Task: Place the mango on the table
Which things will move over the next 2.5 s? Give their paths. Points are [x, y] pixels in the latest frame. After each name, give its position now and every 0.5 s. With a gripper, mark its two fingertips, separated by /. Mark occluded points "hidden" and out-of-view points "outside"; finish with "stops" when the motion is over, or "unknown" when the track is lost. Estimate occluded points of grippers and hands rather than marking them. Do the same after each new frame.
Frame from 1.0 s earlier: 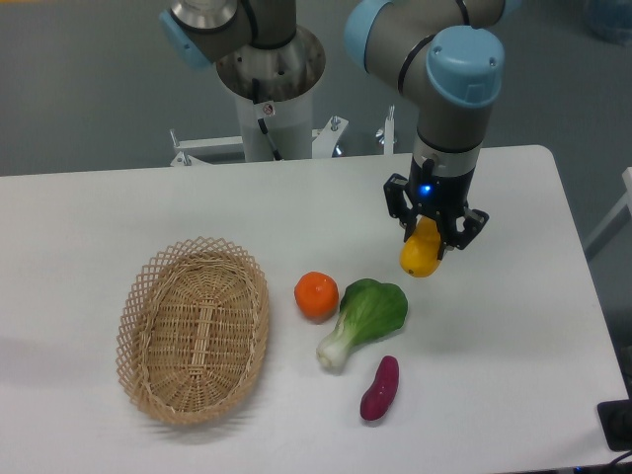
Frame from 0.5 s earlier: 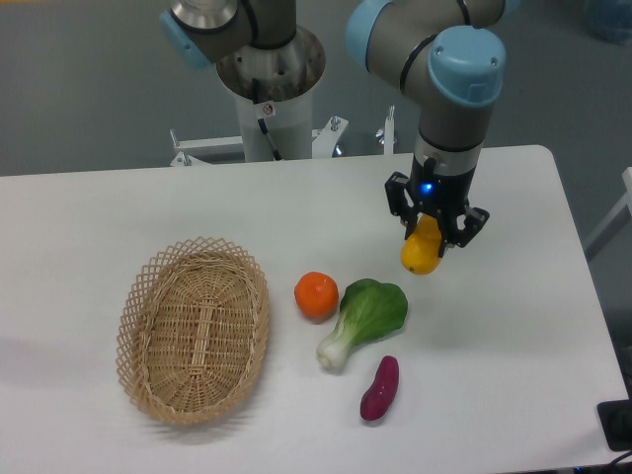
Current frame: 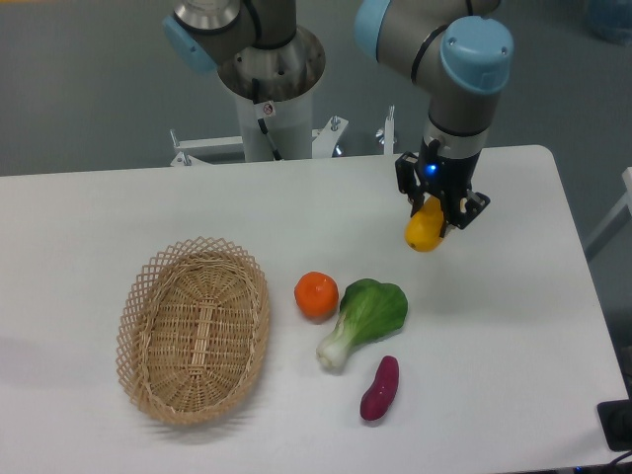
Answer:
yellow mango: [426, 224] [415, 237] [403, 249] [399, 251] [404, 251] [404, 251]
gripper: [441, 229]/[425, 220] [428, 236]/[414, 227] [412, 253]/[399, 244] [415, 256]/[392, 238] [449, 260]/[407, 232] [475, 251]/[428, 220]

